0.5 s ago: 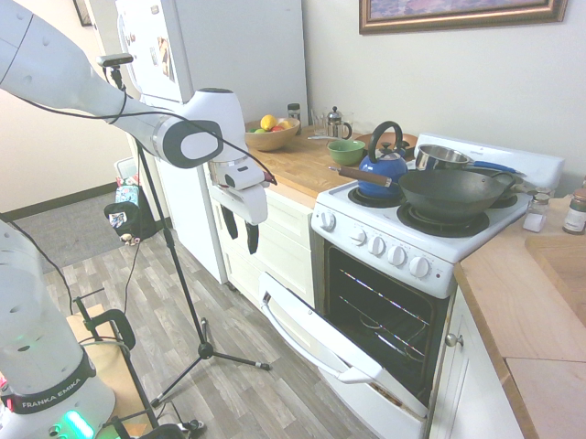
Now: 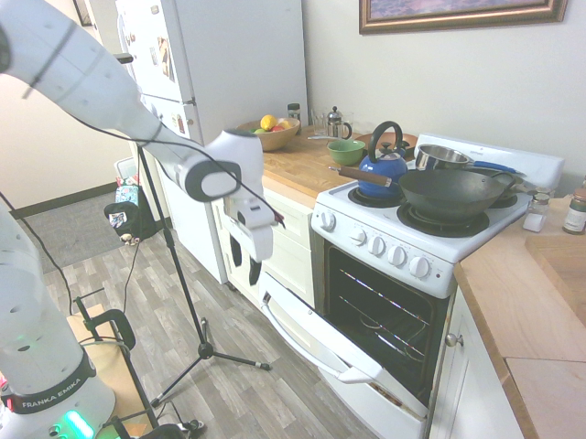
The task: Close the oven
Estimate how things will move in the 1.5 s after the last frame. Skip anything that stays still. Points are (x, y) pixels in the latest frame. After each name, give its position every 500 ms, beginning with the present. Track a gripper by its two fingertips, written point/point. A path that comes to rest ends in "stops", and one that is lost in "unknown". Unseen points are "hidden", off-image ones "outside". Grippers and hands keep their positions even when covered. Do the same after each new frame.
gripper: (256, 287)/(242, 270) (287, 324)/(271, 306) (298, 332)/(282, 315) (309, 321)/(291, 306)

